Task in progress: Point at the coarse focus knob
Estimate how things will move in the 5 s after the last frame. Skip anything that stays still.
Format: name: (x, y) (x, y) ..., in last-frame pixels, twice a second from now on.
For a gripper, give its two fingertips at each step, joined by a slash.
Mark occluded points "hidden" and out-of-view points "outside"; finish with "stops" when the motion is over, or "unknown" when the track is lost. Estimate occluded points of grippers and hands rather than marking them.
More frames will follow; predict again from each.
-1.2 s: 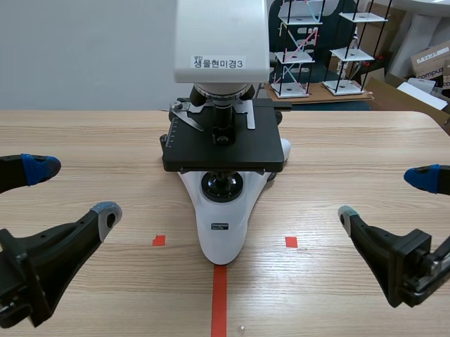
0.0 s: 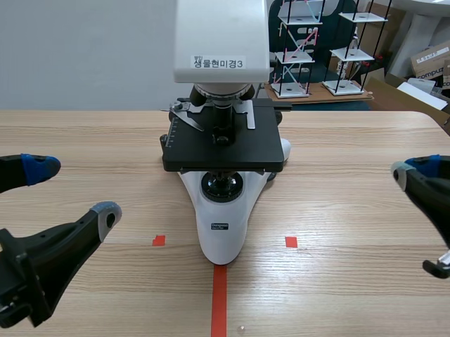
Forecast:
robot's right gripper: (410, 168)/(417, 165) (436, 16)/(436, 16) (399, 17)/(399, 17) (349, 18)/(349, 18) (309, 35)/(309, 35) (305, 41)/(306, 41) stops

